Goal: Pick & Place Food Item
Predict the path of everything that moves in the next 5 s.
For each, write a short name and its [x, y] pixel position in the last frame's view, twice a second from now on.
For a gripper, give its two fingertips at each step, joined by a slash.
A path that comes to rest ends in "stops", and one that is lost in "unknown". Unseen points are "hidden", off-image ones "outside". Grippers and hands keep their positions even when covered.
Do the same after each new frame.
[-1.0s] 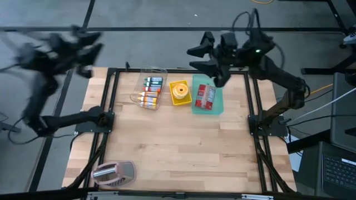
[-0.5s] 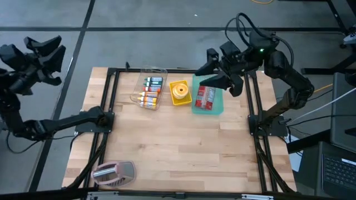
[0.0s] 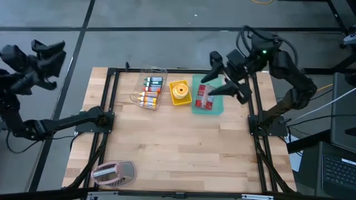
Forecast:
robot's left gripper: [65, 40]/[66, 47] [93, 67]/[95, 73] [106, 80]/[108, 84] [97, 78]/[103, 79] [100, 72]/[106, 72] [115, 73]/[119, 73] [121, 78]/[125, 78] [128, 82]/[132, 84] [128, 82]/[132, 84] [133, 86]/[136, 89] [141, 107]/[141, 112]
robot's right gripper: [207, 93]/[199, 82] [217, 105]/[211, 95] [228, 111]/[224, 102] [230, 114]/[226, 105] [229, 114]/[226, 106] [230, 113]/[226, 106] [226, 116]/[223, 108] [220, 123]/[219, 117] [221, 124]/[219, 118] [221, 124]/[219, 118] [228, 125]/[224, 118]

